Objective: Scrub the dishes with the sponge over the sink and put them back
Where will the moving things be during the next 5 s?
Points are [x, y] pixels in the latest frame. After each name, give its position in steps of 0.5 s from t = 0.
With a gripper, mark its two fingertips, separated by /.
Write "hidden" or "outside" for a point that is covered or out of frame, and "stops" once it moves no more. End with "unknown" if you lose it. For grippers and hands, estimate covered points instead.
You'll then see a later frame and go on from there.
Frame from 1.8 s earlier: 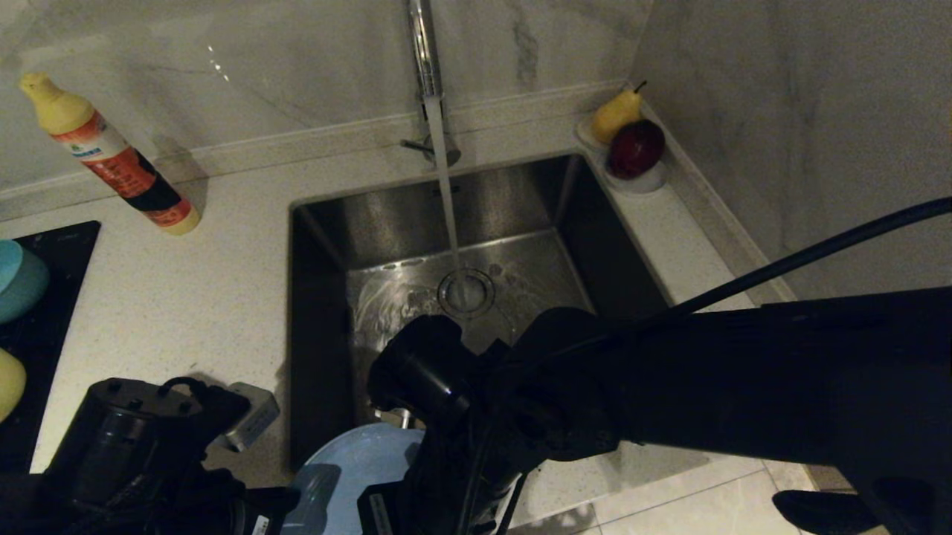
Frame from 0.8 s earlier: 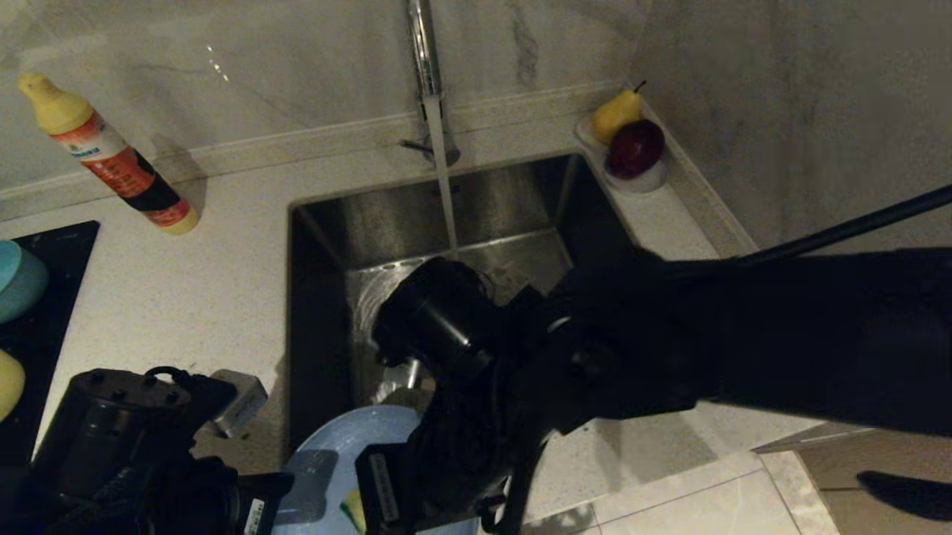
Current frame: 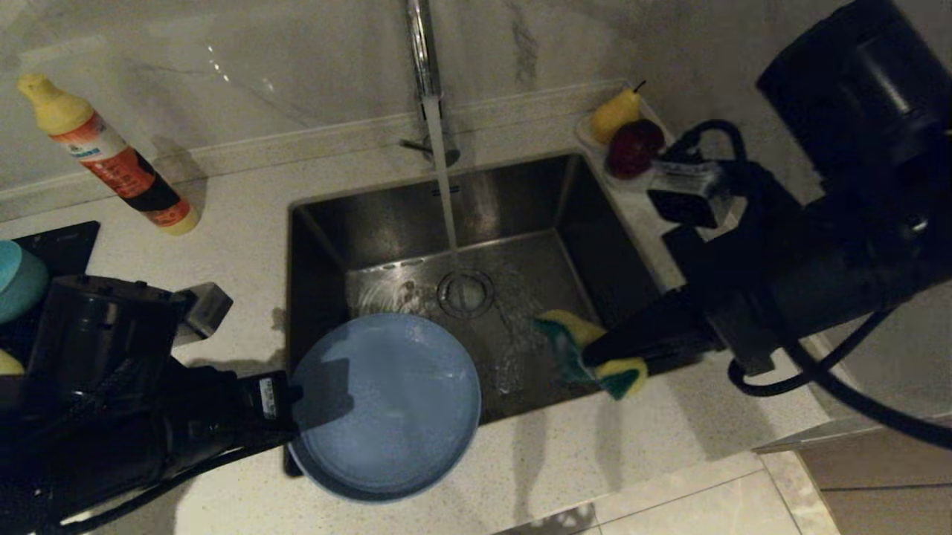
blue plate: [384, 407] [403, 335] [420, 326] [437, 321] [431, 316] [369, 276] [323, 240] [305, 236] [288, 254] [195, 270] [135, 299]
yellow and green sponge: [591, 354] [666, 352] [668, 366] [664, 380] [662, 396] [673, 416] [689, 427] [694, 429] [704, 440] [718, 456] [721, 463]
robot's left gripper: [293, 395]/[294, 395] [317, 343]/[318, 342] [352, 310]/[352, 309] [375, 311]/[375, 311] [362, 316]/[363, 315] [291, 268]/[292, 268] [234, 216]/[236, 216] [211, 204]/[213, 204] [199, 239]/[200, 239] [87, 266]/[88, 265] [6, 326]/[7, 325]
robot's right gripper: [580, 378]/[581, 379] [665, 371]/[666, 372] [663, 390]/[663, 391] [661, 401]/[662, 402] [656, 416]/[657, 416] [667, 438]/[668, 439] [684, 452]/[685, 453] [688, 452]/[689, 453] [698, 464]/[699, 465] [718, 485]/[719, 485] [719, 490]/[720, 491]

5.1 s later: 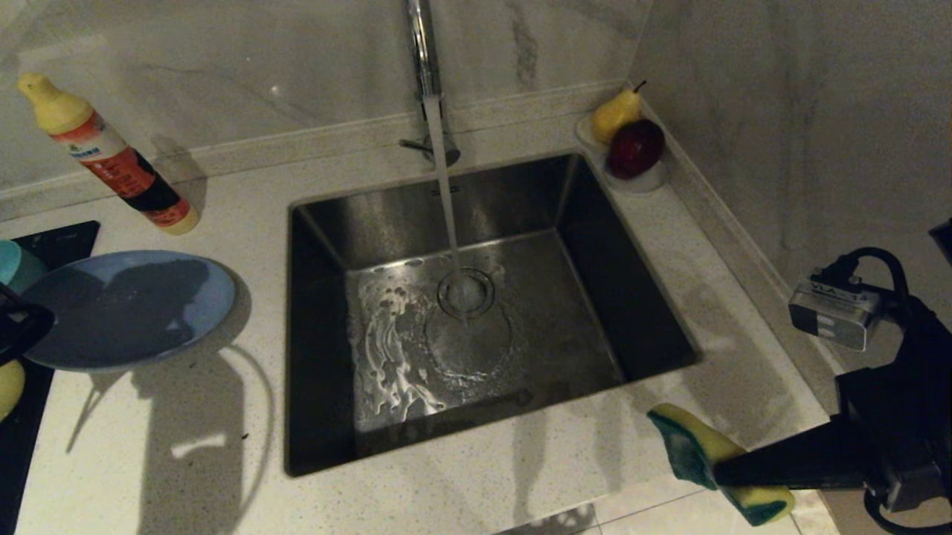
blue plate: [125, 309] [129, 311] [143, 320] stops
yellow and green sponge: [720, 464] [719, 466] [724, 472] [733, 474] [741, 481] [749, 492] [757, 502] [765, 504] [773, 505] [778, 496] [800, 481]
robot's left gripper: [10, 337]/[11, 336] [19, 346]/[20, 346] [10, 352]/[53, 316] [62, 284]/[106, 256] [98, 273]/[99, 273] [76, 254]/[78, 254] outside outside outside outside outside
robot's right gripper: [717, 491]/[718, 491] [714, 494]/[715, 494] [721, 501]/[721, 502] [727, 506]/[728, 506] [750, 514]/[751, 515] [764, 522]/[765, 522] outside outside outside [794, 532]/[795, 532] [801, 512]/[802, 512]

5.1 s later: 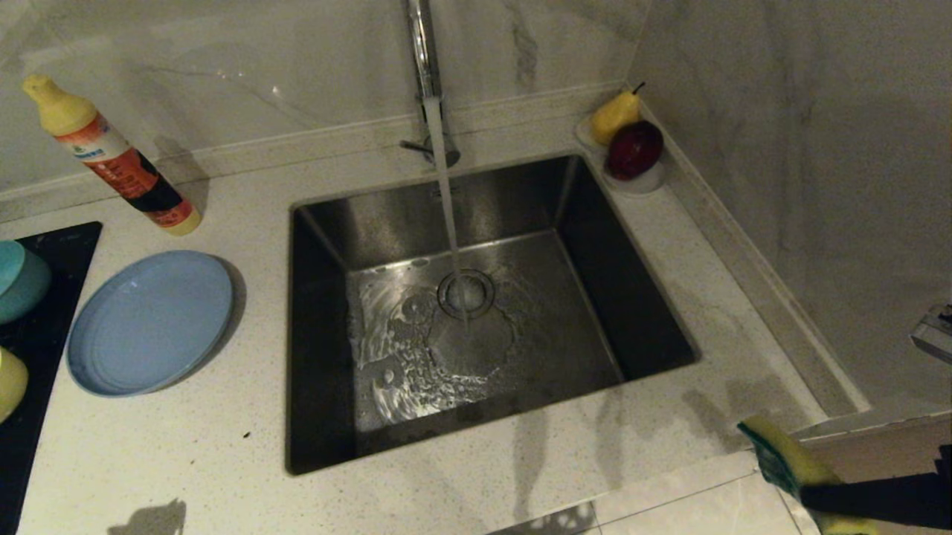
yellow and green sponge: [803, 479] [822, 488] [832, 500] [821, 499] [794, 450] [768, 400] [744, 358] [728, 336] [716, 319] stops
robot's right gripper: [804, 510]/[805, 510] [828, 520]/[829, 520] [840, 526]/[841, 525] [832, 532]/[834, 531] [805, 471]/[807, 470] [758, 425]/[759, 424] [734, 361]/[736, 360] [713, 341]/[715, 340] [706, 330]/[707, 329] [708, 333]/[709, 332] [702, 341]/[721, 330]

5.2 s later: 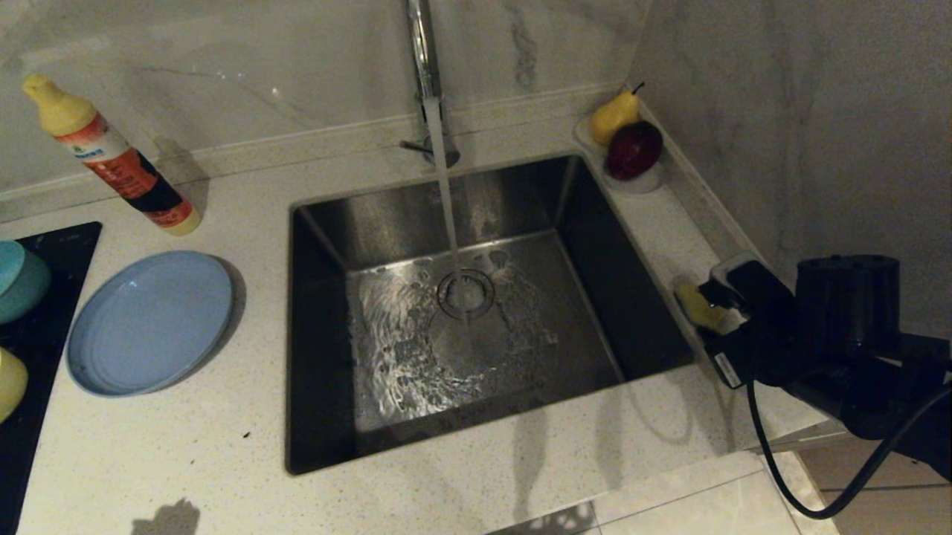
robot's right gripper: [695, 344]/[730, 325] [692, 355]/[747, 324] [703, 341]/[773, 307] [694, 315]/[772, 280] [694, 288]/[735, 274] [743, 274]/[745, 274] [859, 361]/[860, 360] outside outside stops

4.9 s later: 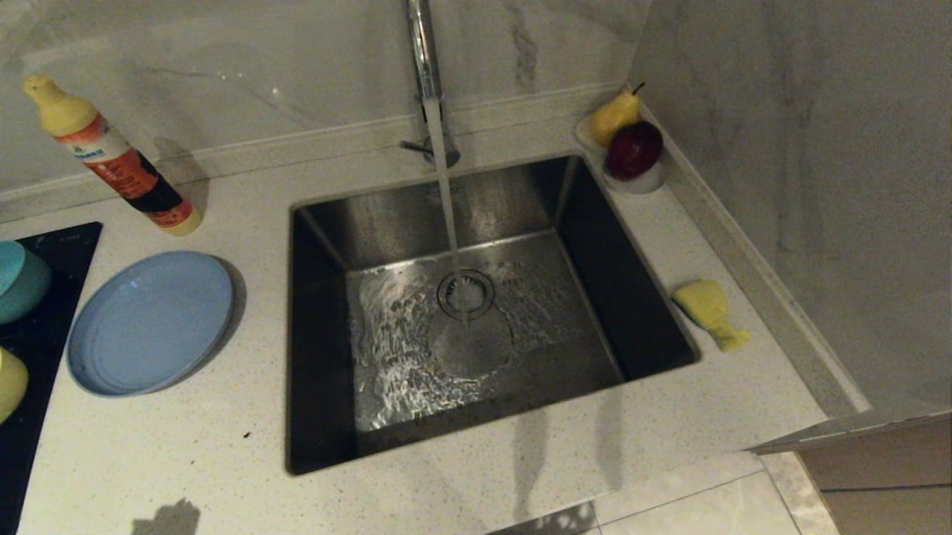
robot's left gripper: outside outside outside outside outside outside outside outside outside outside [211, 218]/[212, 218]

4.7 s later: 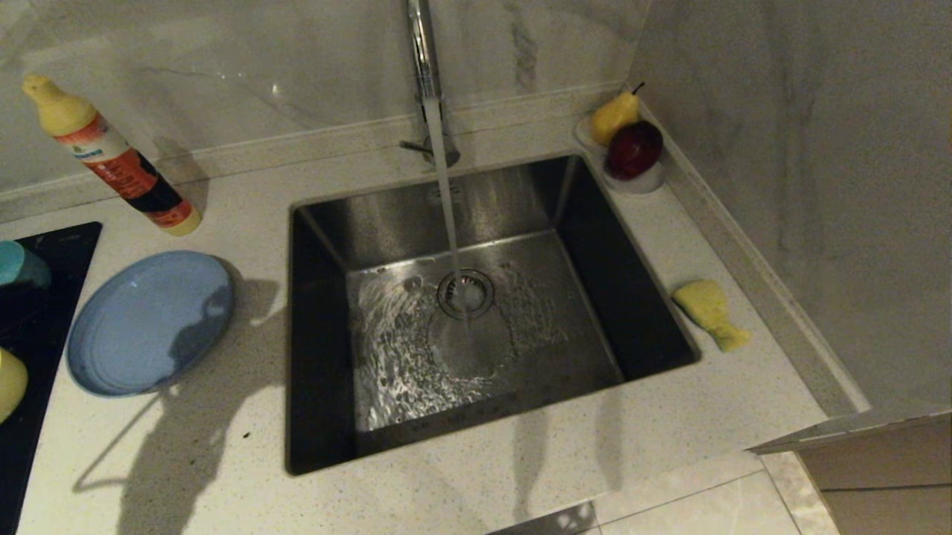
robot's left gripper: [31, 291]/[32, 291] [262, 221]/[263, 220] [335, 237]/[336, 236] [360, 235]/[361, 234] [381, 223]/[382, 222] [391, 218]/[391, 217] [391, 203]/[391, 203] [390, 190]/[390, 189] [393, 183]/[393, 182] [398, 179]/[398, 179] [402, 163]/[402, 162]

